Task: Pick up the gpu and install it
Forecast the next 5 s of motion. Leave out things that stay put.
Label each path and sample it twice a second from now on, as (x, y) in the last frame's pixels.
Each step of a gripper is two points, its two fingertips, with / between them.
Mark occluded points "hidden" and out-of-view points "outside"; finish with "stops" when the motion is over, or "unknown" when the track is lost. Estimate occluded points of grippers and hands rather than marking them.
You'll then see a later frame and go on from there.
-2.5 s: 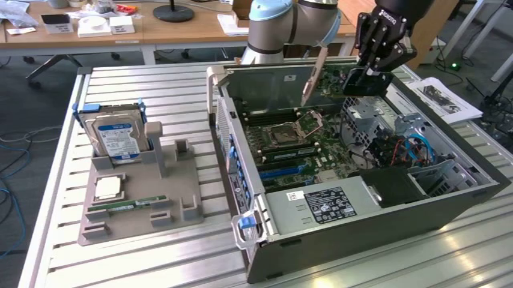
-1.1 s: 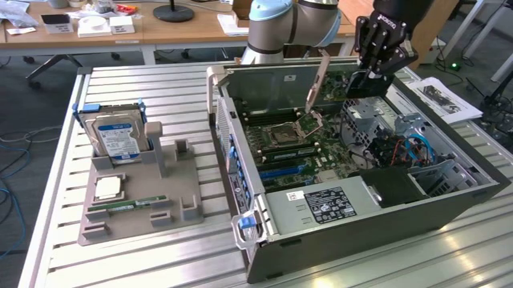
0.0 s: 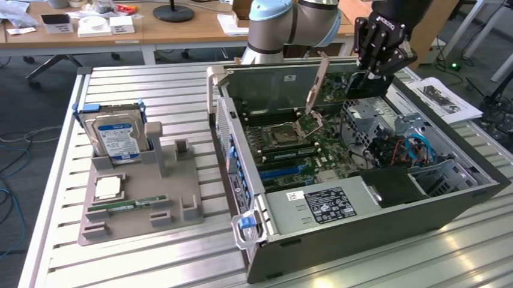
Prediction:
green graphics card with black cooler: (350, 82) (345, 84) (341, 85) (341, 85) (341, 86) (340, 89) (338, 91) stops
gripper: (357, 81)/(362, 87) (353, 82)/(357, 88) (349, 83)/(354, 89) (349, 83)/(354, 89) (349, 85)/(353, 90) (347, 87)/(352, 93) (346, 90)/(350, 96) stops

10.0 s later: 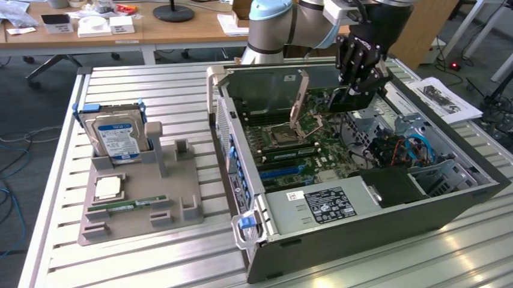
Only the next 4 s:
green graphics card with black cooler: (332, 97) (332, 97) (332, 97) (331, 97) (331, 97) (329, 97) (326, 98) (324, 99) (322, 100)

